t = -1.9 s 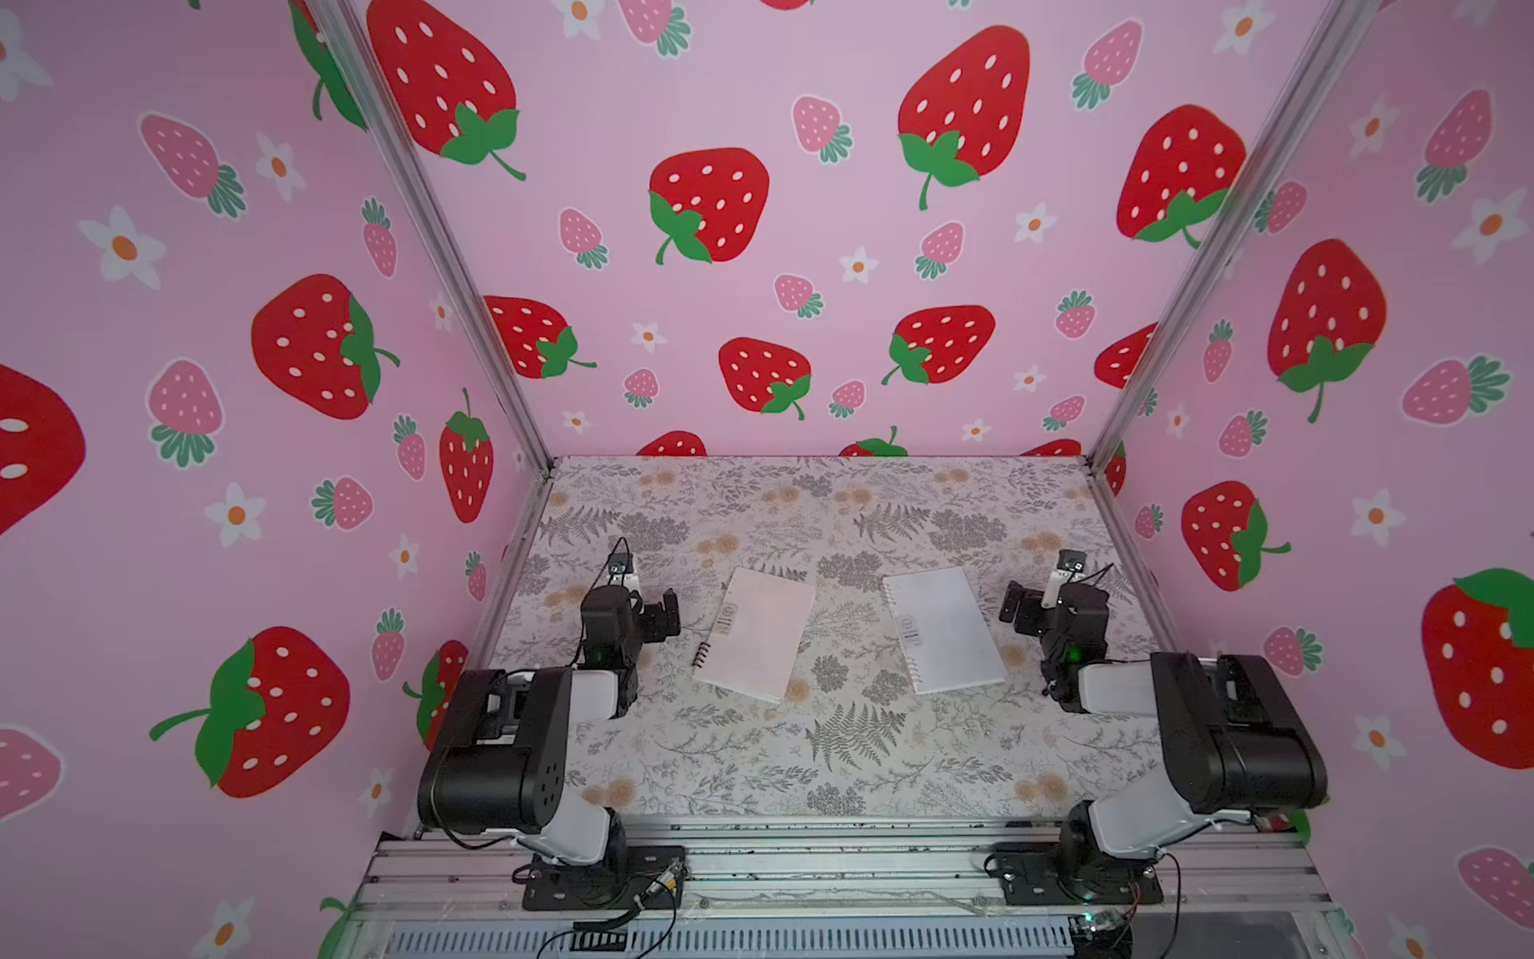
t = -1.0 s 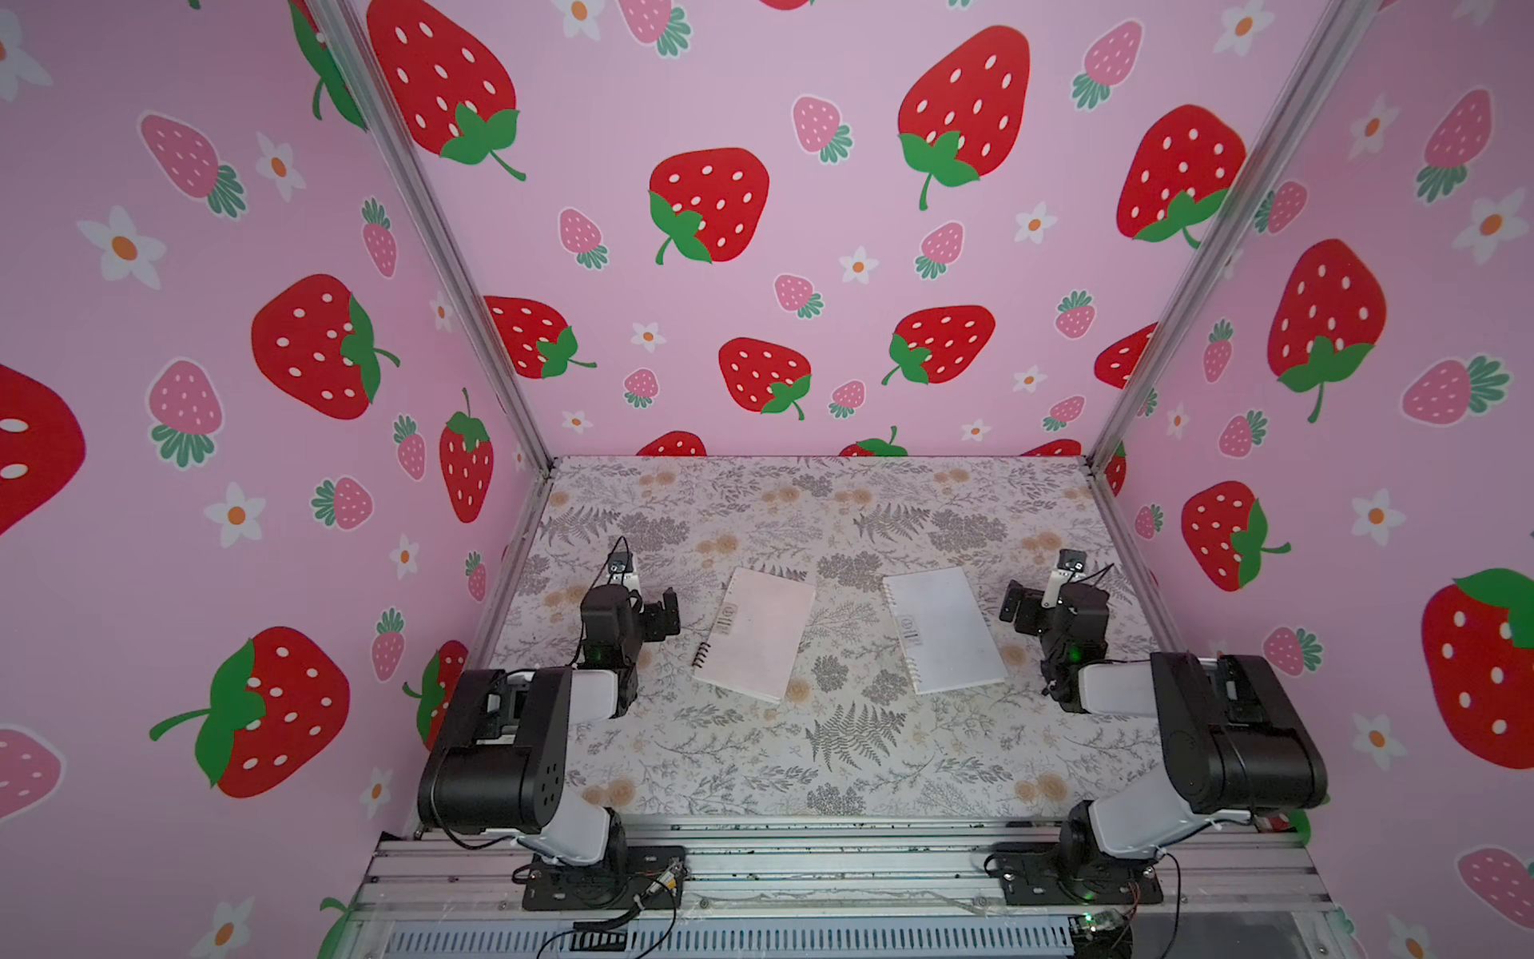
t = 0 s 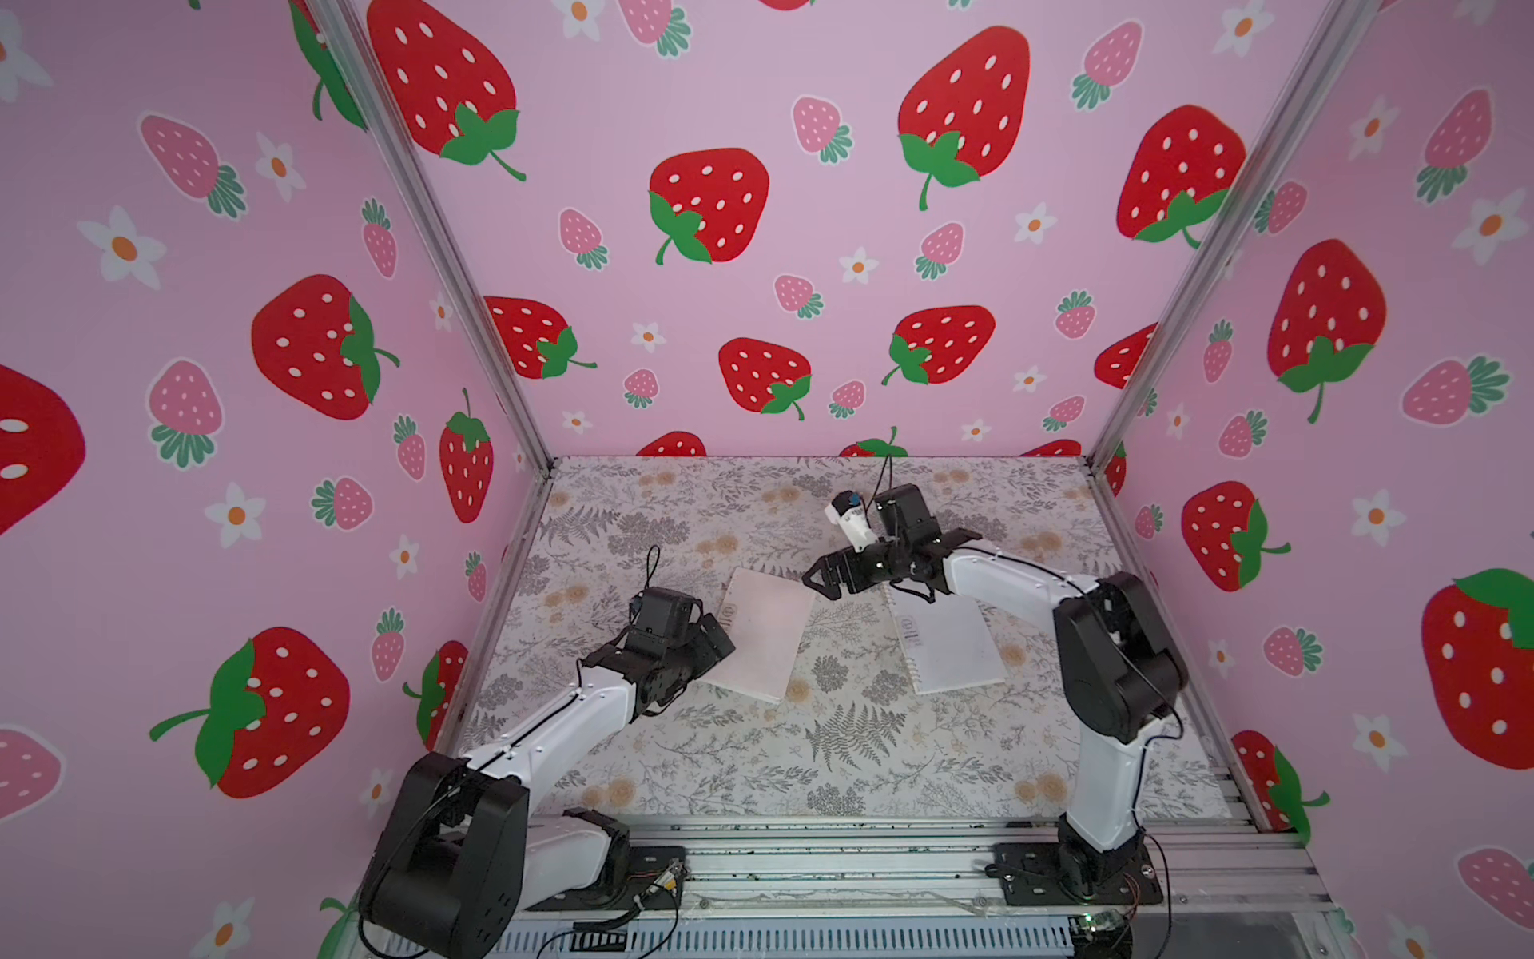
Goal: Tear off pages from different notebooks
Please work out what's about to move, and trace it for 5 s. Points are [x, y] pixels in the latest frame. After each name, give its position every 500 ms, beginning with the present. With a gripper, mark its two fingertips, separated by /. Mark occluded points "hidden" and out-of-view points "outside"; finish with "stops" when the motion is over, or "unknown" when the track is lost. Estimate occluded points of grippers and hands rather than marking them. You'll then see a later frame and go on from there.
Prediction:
pink spiral notebook: [755, 633] [772, 619] [789, 604] [789, 604] [806, 620] [813, 629] [815, 633] [815, 633] [813, 633] [807, 633] [794, 629]
robot's left gripper: [678, 673]/[723, 637] [709, 645]/[745, 608] [723, 612]/[759, 579] [724, 613]/[761, 580] [735, 616]/[772, 583] [742, 642]/[781, 609] [743, 641]/[783, 610] [740, 572]/[795, 577] [826, 597]/[862, 621] [824, 592]/[825, 593] [798, 576]/[799, 576]
robot's right gripper: [805, 578]/[839, 566] [780, 597]/[809, 580] [803, 585]/[837, 571] [811, 575]/[845, 566] [819, 589]/[851, 583] [815, 586]/[840, 584] [831, 596]/[840, 597] [835, 581]/[836, 581] [823, 575]/[824, 576] [821, 572]/[827, 580] [849, 545]/[866, 569]

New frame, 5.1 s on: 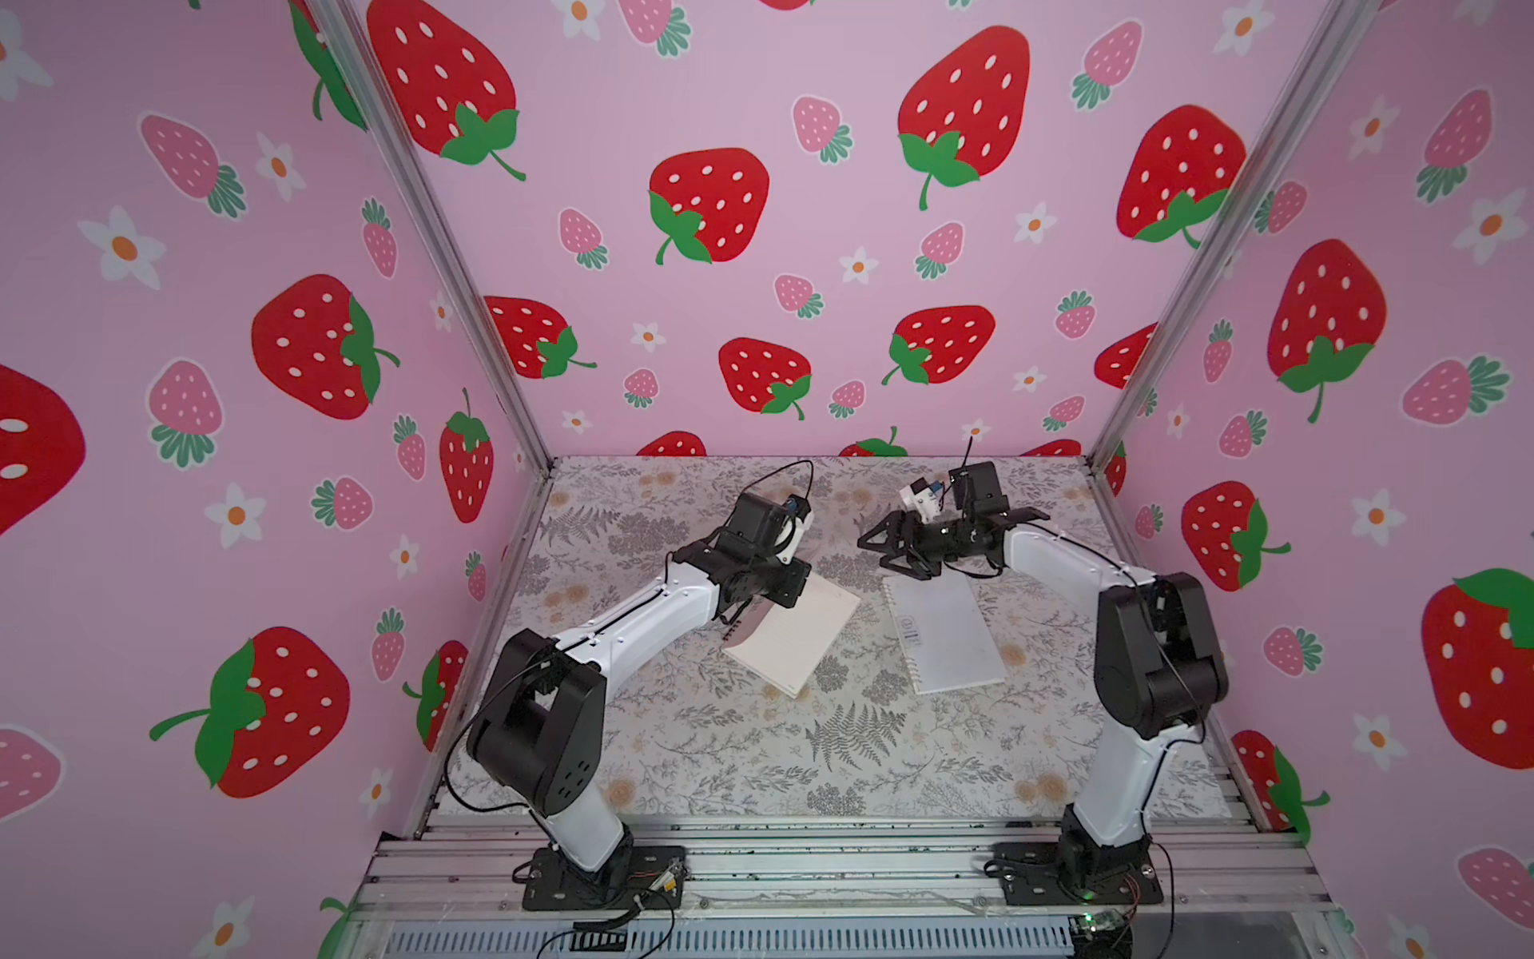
pink spiral notebook: [791, 628] [775, 610] [764, 607] [724, 612] stops
cream paper page: [793, 631] [778, 613] [769, 612] [763, 615] stops
robot's left gripper: [796, 574]/[797, 574] [759, 553]/[760, 553] [746, 546]/[746, 546] [666, 556]/[687, 549] [674, 566]/[730, 557] [707, 590]/[748, 563] [713, 589]/[752, 562] stops
robot's right gripper: [857, 544]/[875, 564] [829, 558]/[850, 564] [788, 569]/[806, 574] [742, 604]/[769, 599] [771, 581]/[805, 558] [770, 591]/[800, 561] [775, 594]/[797, 571] [777, 592]/[785, 581] [773, 588]/[789, 569] stops

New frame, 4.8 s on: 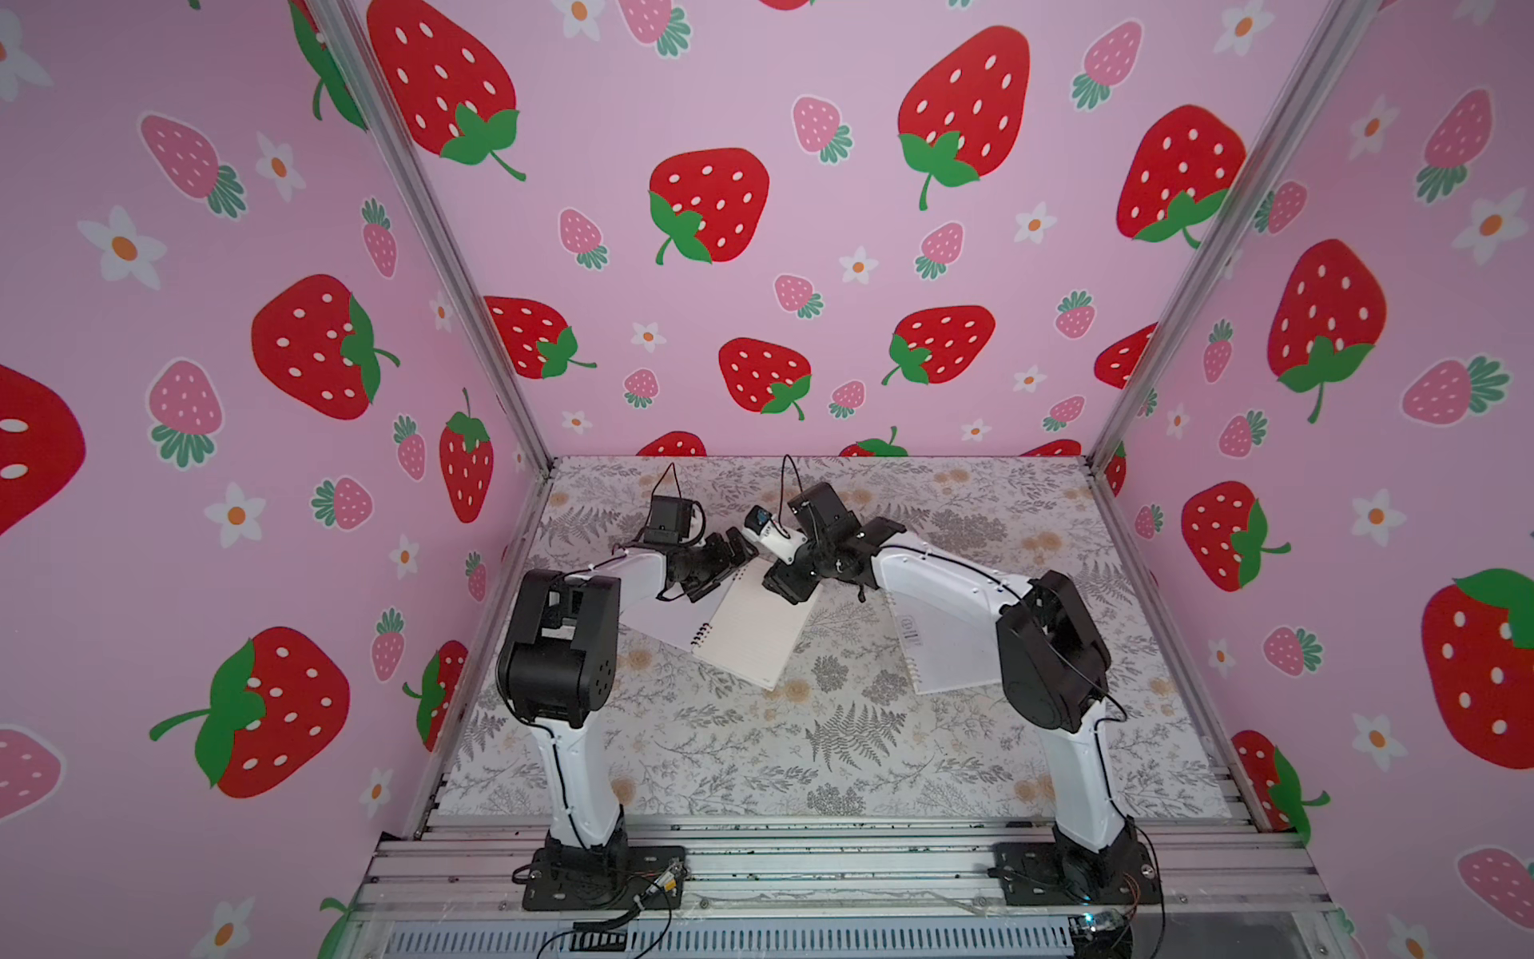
robot's left gripper: [720, 580]/[756, 553] [707, 569]/[750, 545] [703, 607]/[746, 581] [706, 596]/[744, 568] [707, 593]/[744, 565] [709, 591]/[746, 561] [693, 575]/[737, 551] [699, 595]/[742, 571] [704, 588]/[745, 566] stops
robot's right gripper: [761, 586]/[780, 562] [788, 577]/[819, 556] [767, 593]/[788, 570] [769, 595]/[783, 576] [766, 594]/[779, 574] [764, 599]/[777, 582] [771, 631]/[794, 591] [747, 688]/[759, 638] [741, 666]/[749, 638] [747, 653]/[750, 644] [743, 655]/[752, 631]

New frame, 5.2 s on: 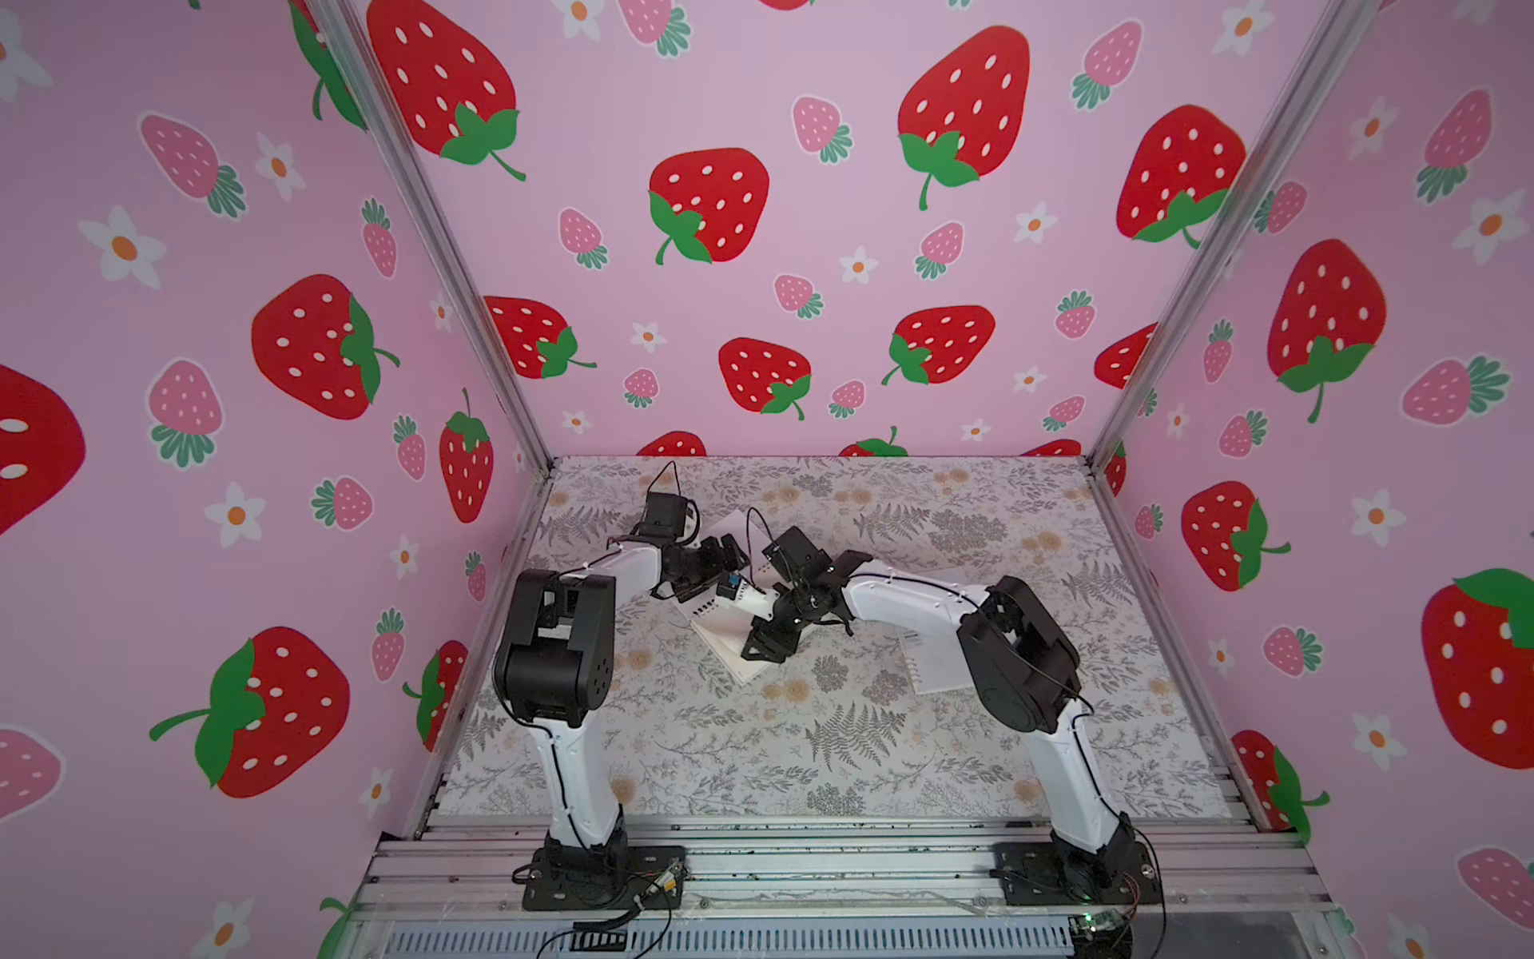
pink spiral notebook: [731, 597] [731, 597] [731, 597] [750, 583] [757, 585] [765, 583] [744, 583] [730, 585] [717, 587] [669, 597] [649, 590]
cream paper page: [757, 614] [757, 614] [757, 614] [769, 604] [774, 607] [779, 599] [788, 577] [814, 552] [863, 537] [798, 616] [815, 623]
robot's left gripper: [711, 585]/[749, 563] [711, 585]/[748, 563] [691, 582]/[732, 556] [664, 642]/[709, 616] [702, 617]/[731, 600] [724, 602]/[726, 600] [705, 613]/[706, 612] [699, 614]/[700, 613] [683, 618]/[684, 616] [651, 640]/[652, 638] [641, 632]/[642, 630]
robot's right gripper: [742, 656]/[752, 629] [741, 653]/[746, 639] [747, 636]/[747, 636] [750, 613]/[750, 613] [747, 613]/[747, 613] [758, 605]/[759, 605] [791, 575]/[791, 575] [832, 551]/[833, 551] [877, 516]/[877, 516] [799, 646]/[800, 642] [778, 636]/[778, 631]

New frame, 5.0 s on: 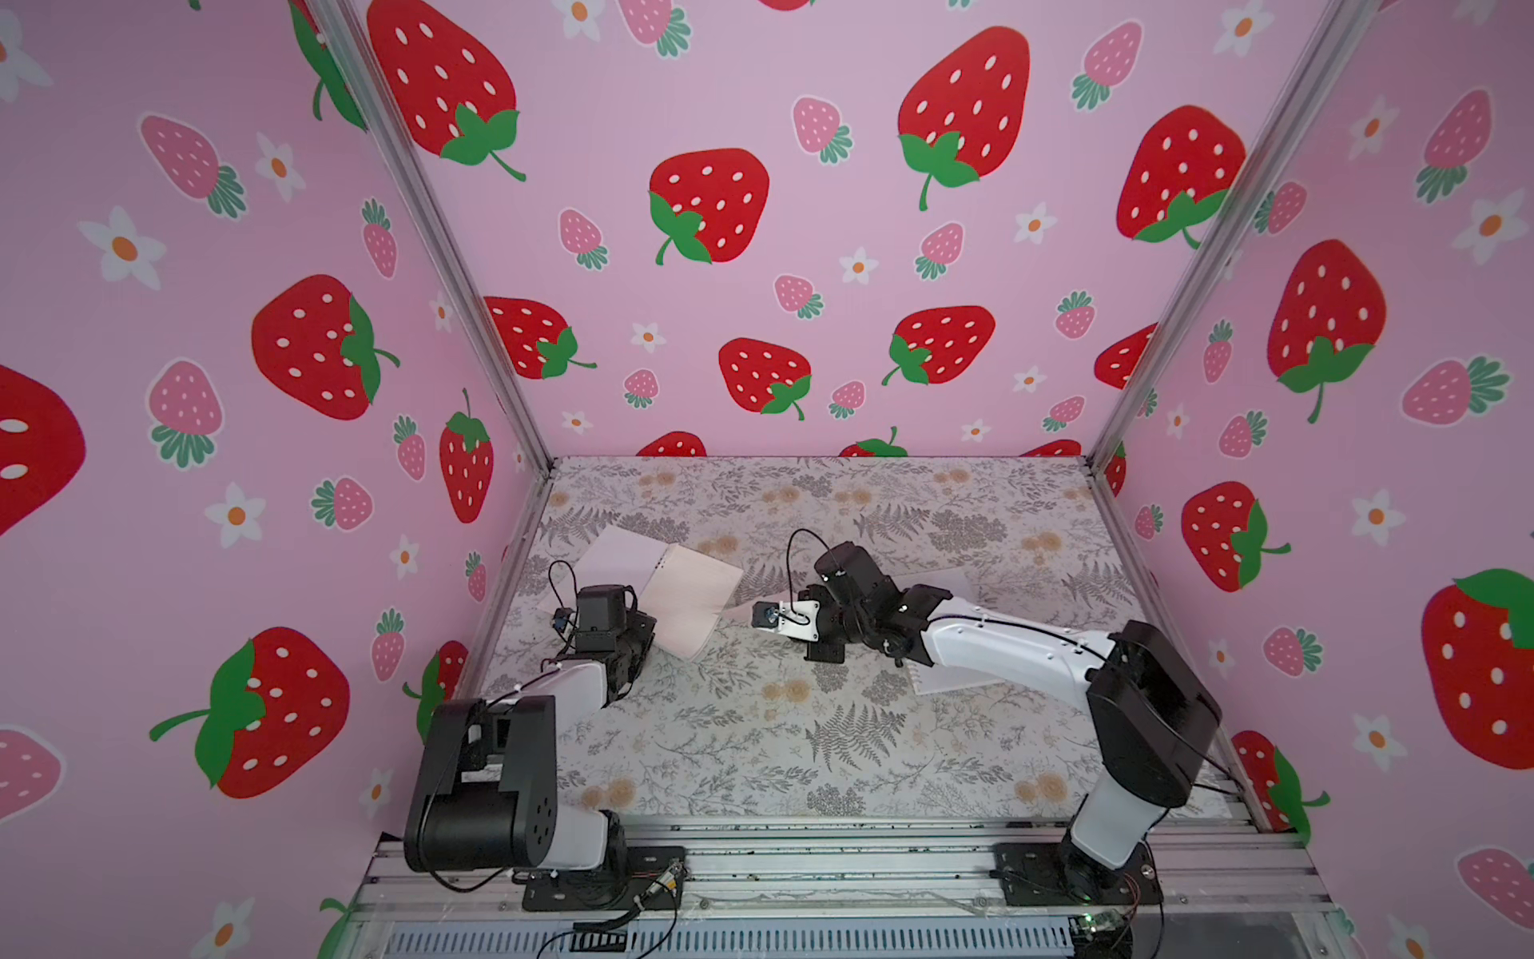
pink spiral notebook: [649, 590] [681, 547] [698, 549] [743, 537] [781, 530] [786, 530] [784, 549] [757, 573] [755, 575] [755, 575] [727, 565]
cream paper page: [815, 623] [769, 674] stops
robot's left gripper: [641, 632]/[642, 630] [665, 583]/[666, 581] [675, 576]/[677, 575] [719, 552]/[720, 552] [740, 551]/[742, 552] [745, 553]/[747, 554] [736, 547]/[738, 548] [661, 550]/[704, 543] [595, 570]/[643, 542] [797, 549]/[839, 581] [756, 553]/[795, 577]
robot's right gripper: [778, 636]/[778, 631] [766, 723]/[764, 700] [772, 688]/[780, 636] [803, 519]/[828, 502] [800, 495]/[811, 450] [819, 399]/[849, 375] [816, 469]/[842, 450] [775, 524]/[795, 505] [784, 558]/[804, 546] [909, 567]/[958, 574] [942, 587]/[993, 603]

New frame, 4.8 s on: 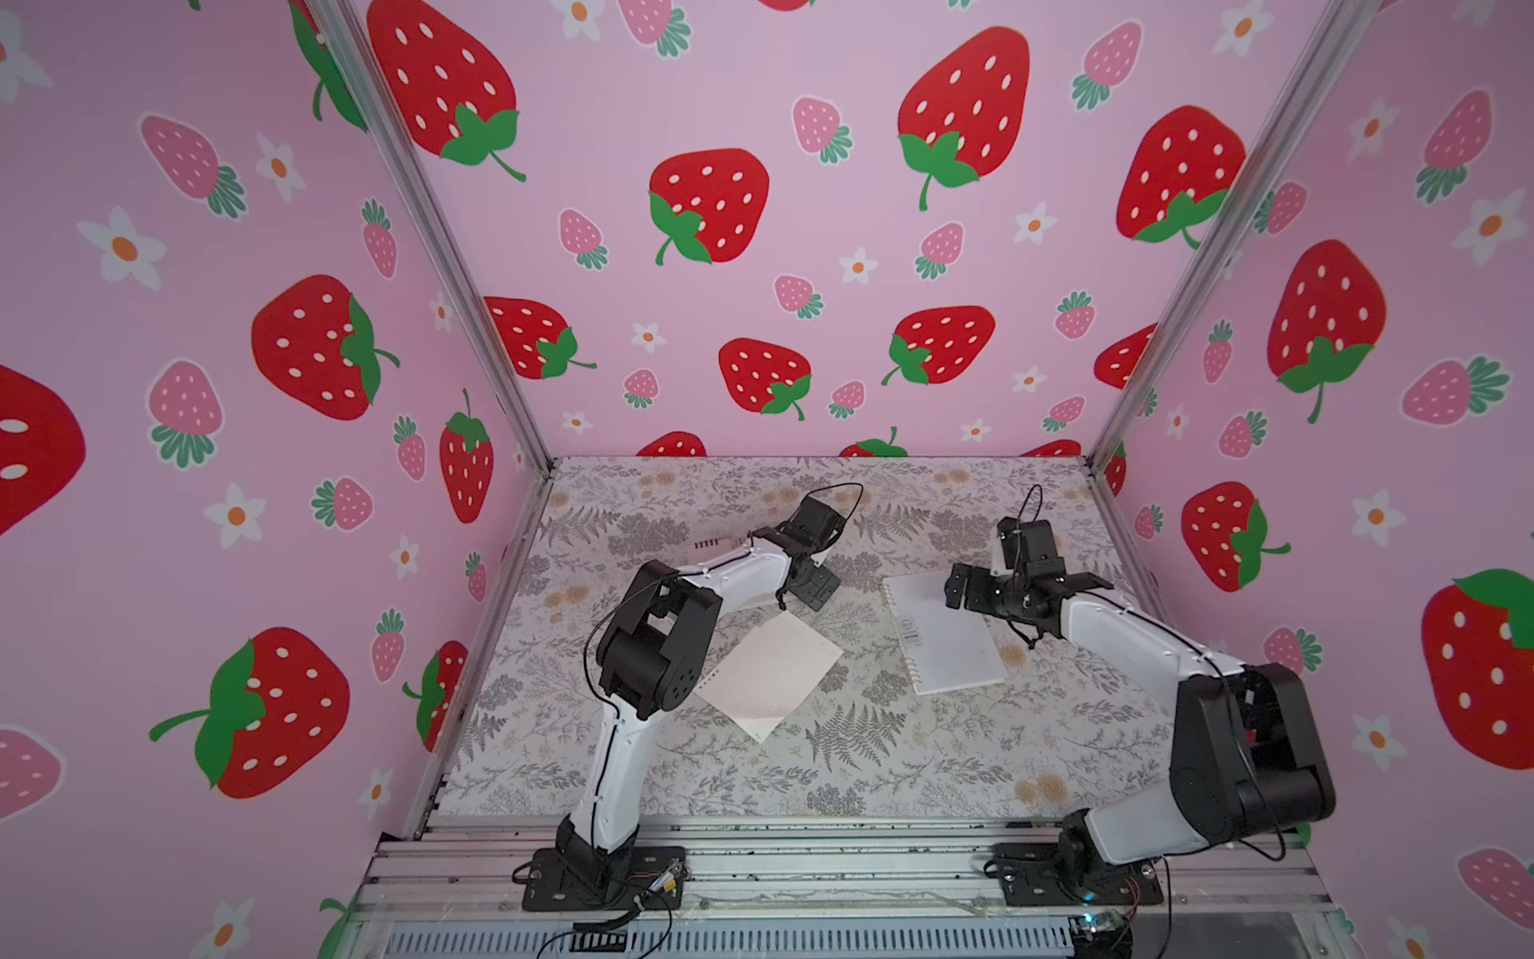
pink spiral notebook: [748, 571] [697, 555] [683, 551] stops
cream paper page: [769, 674] [769, 674] [746, 674] [715, 674] [701, 674] stops
white spiral notebook: [942, 631] [942, 631] [942, 631] [942, 631] [929, 627] [905, 620] [886, 612] [861, 614] [838, 619] stops
robot's left gripper: [780, 557]/[819, 589] [714, 538]/[761, 550] [795, 618]/[847, 641] [719, 639]/[774, 637] [687, 620]/[744, 615] [791, 599]/[841, 592] [787, 587]/[831, 573] [712, 553]/[758, 537] [679, 556]/[729, 541] [741, 556]/[793, 552] [783, 573]/[831, 568]
robot's right gripper: [942, 586]/[993, 601] [940, 603]/[990, 620] [946, 611]/[997, 629] [944, 613]/[995, 631] [931, 617]/[978, 636] [911, 610]/[938, 621] [880, 605]/[880, 605] [810, 613]/[822, 610] [758, 630]/[790, 614] [872, 576]/[919, 573] [869, 602]/[910, 600]

